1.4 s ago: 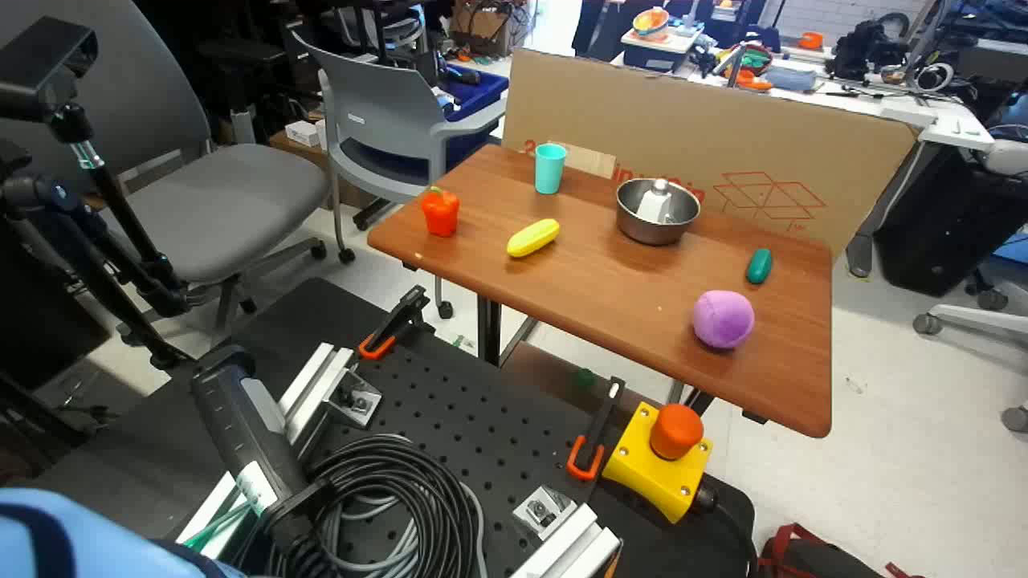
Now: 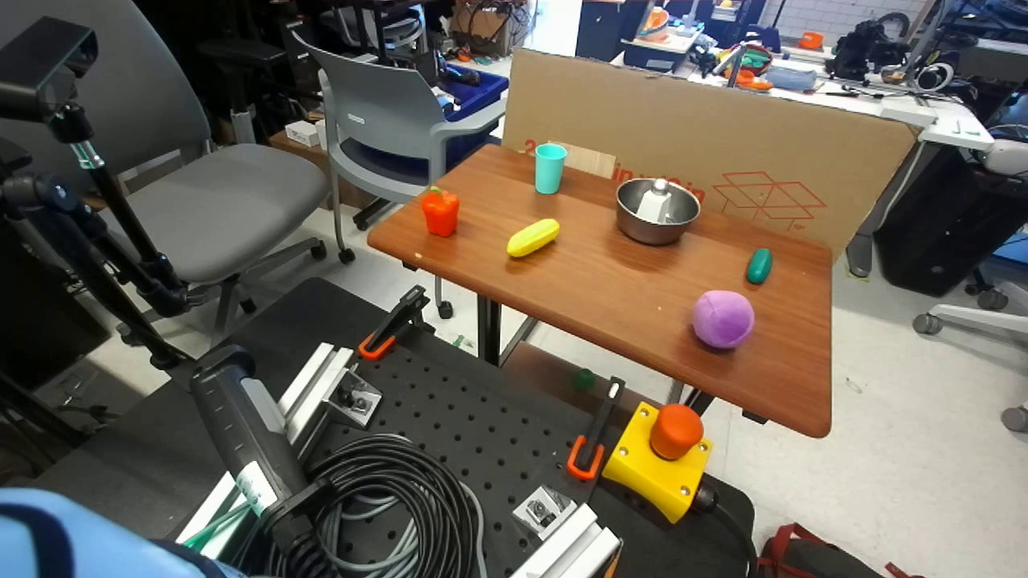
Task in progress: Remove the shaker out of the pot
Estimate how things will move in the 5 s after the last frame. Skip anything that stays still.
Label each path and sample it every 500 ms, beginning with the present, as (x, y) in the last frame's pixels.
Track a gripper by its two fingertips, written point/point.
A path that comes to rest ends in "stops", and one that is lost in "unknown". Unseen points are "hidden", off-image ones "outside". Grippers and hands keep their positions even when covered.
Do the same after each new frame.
white shaker with silver cap: (654, 207) (654, 207) (654, 207) (654, 207) (654, 207) (654, 207) (654, 207) (654, 207) (660, 199) (655, 176) (631, 187)
gripper: (632, 34)/outside (727, 23)/outside (746, 76)/(660, 37) (734, 113)/(663, 79) (718, 147)/(656, 116) (721, 181)/(661, 156) (708, 198)/(651, 175) (681, 198)/(640, 184) (675, 204)/(655, 198) (677, 156)/(653, 152) (647, 178)/(621, 171)

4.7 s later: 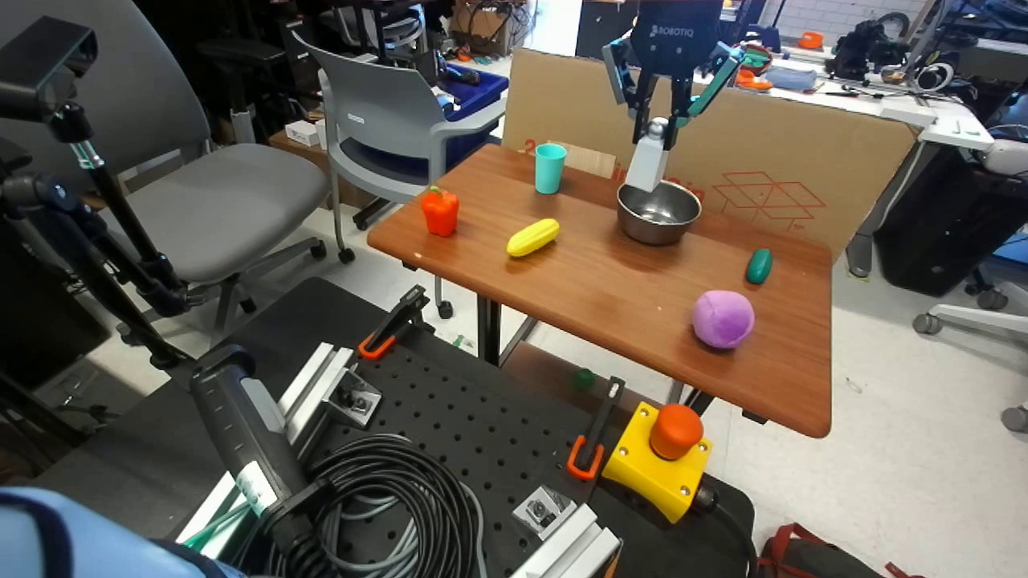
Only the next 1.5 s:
white shaker with silver cap: (647, 157) (625, 208) (617, 247) (610, 271)
gripper: (667, 148)/(641, 143) (642, 204)/(616, 196) (632, 243)/(608, 235) (628, 265)/(602, 255)

